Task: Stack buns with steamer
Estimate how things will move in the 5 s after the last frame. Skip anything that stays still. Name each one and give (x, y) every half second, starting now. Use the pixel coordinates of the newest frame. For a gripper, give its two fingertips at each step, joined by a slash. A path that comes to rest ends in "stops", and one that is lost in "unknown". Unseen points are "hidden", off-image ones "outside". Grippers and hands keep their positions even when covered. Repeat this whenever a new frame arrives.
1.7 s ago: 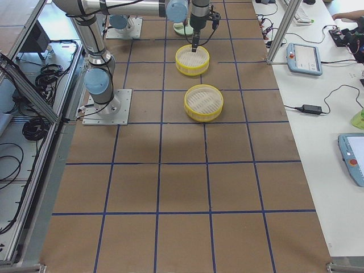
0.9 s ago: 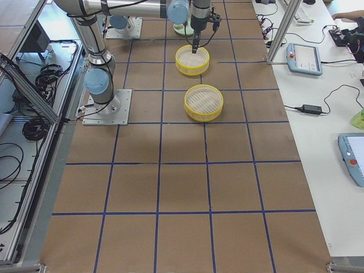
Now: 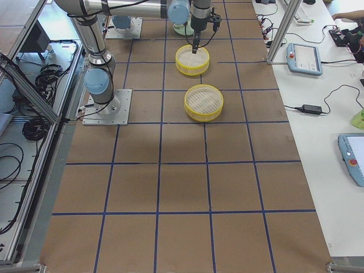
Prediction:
yellow steamer tray: (204, 103) (204, 103) (204, 103) (204, 103) (204, 104) (206, 98) (209, 90) (206, 71) (202, 56) (197, 51) (194, 52)
right gripper: (194, 53)/(195, 51) (198, 63)/(199, 60) (207, 99)/(208, 95) (209, 114)/(210, 110) (209, 118)/(209, 114) (211, 113)/(212, 110) (214, 105)/(215, 101) (209, 83)/(210, 80) (204, 67)/(205, 64) (199, 63)/(200, 60) (196, 63)/(197, 60)
left gripper: outside outside (179, 24)/(180, 21) (182, 26)/(183, 22) (187, 28)/(187, 24) (191, 36)/(191, 33) (195, 47)/(195, 43) (195, 38)/(195, 35) (195, 31)/(195, 27) (194, 25)/(194, 22) (191, 24)/(191, 21)

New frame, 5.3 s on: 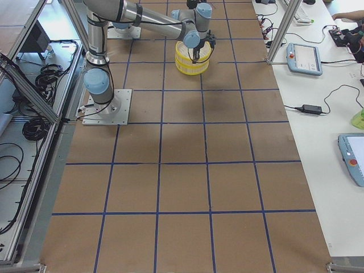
right gripper: (195, 63)/(195, 60) (197, 61)/(197, 58) (199, 60)/(199, 56) (198, 56)/(198, 52) (195, 51)/(196, 48) (193, 46)/(194, 43) stops
left gripper: (189, 24)/(189, 21) (188, 23)/(188, 21) (186, 23)/(186, 20) (188, 26)/(188, 23) (191, 31)/(191, 28) (194, 36)/(194, 33) (197, 46)/(197, 43) (198, 38)/(198, 34) outside outside outside

